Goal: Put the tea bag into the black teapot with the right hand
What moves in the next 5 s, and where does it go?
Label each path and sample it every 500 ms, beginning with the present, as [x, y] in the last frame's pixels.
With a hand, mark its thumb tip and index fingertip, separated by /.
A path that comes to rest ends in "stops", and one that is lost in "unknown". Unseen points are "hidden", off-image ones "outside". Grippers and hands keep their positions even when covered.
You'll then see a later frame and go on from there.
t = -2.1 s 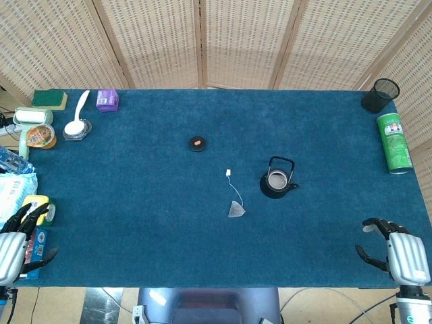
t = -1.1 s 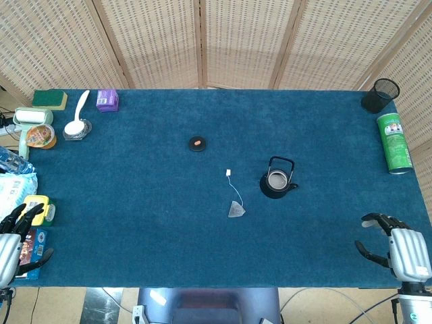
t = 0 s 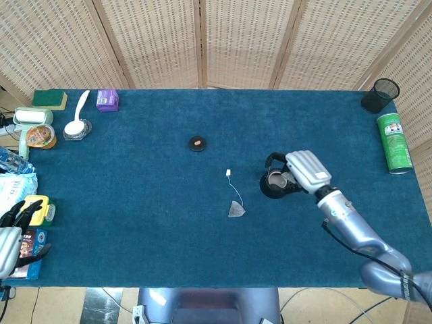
left robot hand: [50, 244]/[42, 200] [47, 246]/[38, 202] [45, 246]/[36, 202] [44, 247]/[35, 204] [41, 248]/[32, 205] [38, 249]/[28, 206] [34, 251]/[23, 207] stops
right robot hand: [271, 186]/[267, 166] [243, 180]/[238, 165] [234, 181]/[228, 169] [231, 182]/[225, 170] [229, 179]/[225, 171] [228, 177]/[225, 171] [227, 176]/[225, 171] [226, 177]/[225, 172] [227, 177]/[225, 172] stops

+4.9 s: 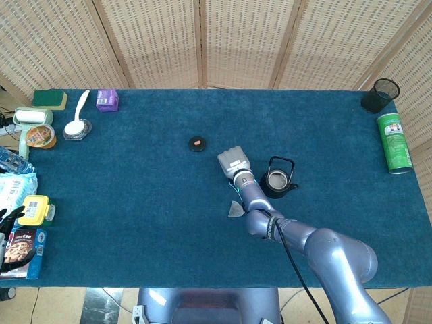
tea bag with string and tag: [236, 208] [236, 208] [236, 208] [236, 208] [236, 208] [236, 208] [236, 208] [240, 198] [250, 174] [258, 176] [266, 174]
left robot hand: [36, 250]/[24, 207] [36, 250]/[25, 207] [35, 250]/[24, 207] [34, 250]/[23, 208] [33, 250]/[22, 208] [33, 250]/[22, 207] [37, 249]/[26, 207] [43, 250]/[34, 207] [47, 253]/[38, 210] [49, 255]/[40, 211] [52, 254]/[44, 210]
right robot hand: [229, 176]/[228, 172] [229, 176]/[228, 171] [229, 175]/[228, 171] [229, 175]/[228, 172] [229, 176]/[228, 172] [229, 175]/[227, 171] [229, 173]/[227, 169] [238, 170]/[235, 165] [256, 162]/[255, 158] [271, 157]/[271, 153] [281, 154]/[281, 150]

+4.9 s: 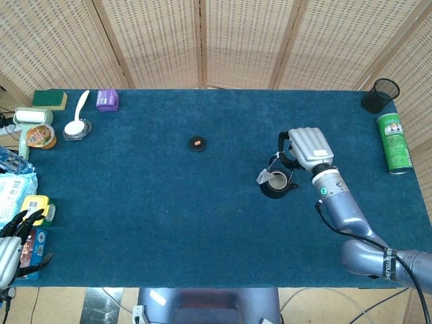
tea bag with string and tag: [265, 175] [267, 171] [276, 173] [278, 180] stops
right robot hand: [279, 155]/[279, 151] [289, 151]/[290, 147] [296, 154]/[296, 150] [297, 162]/[297, 158] [293, 173]/[292, 169] [297, 187]/[295, 180] [298, 195]/[291, 177] [295, 198]/[284, 177] [291, 199]/[278, 181] [290, 198]/[278, 182] [289, 196]/[278, 180]

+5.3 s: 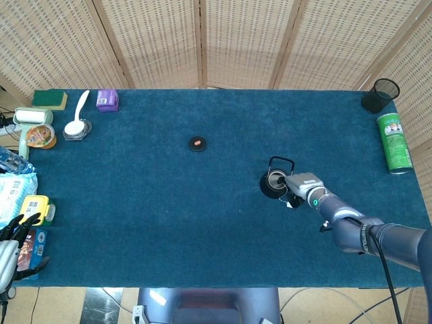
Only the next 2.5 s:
left robot hand: [49, 257]/[40, 214] [50, 257]/[42, 213] [55, 257]/[47, 213] [57, 254]/[49, 210] [57, 259]/[48, 214] [62, 264]/[55, 220]
right robot hand: [288, 196]/[278, 182] [289, 191]/[276, 174] [300, 181]/[290, 159] [324, 186]/[319, 157] [346, 215]/[350, 182] [368, 245]/[379, 211]

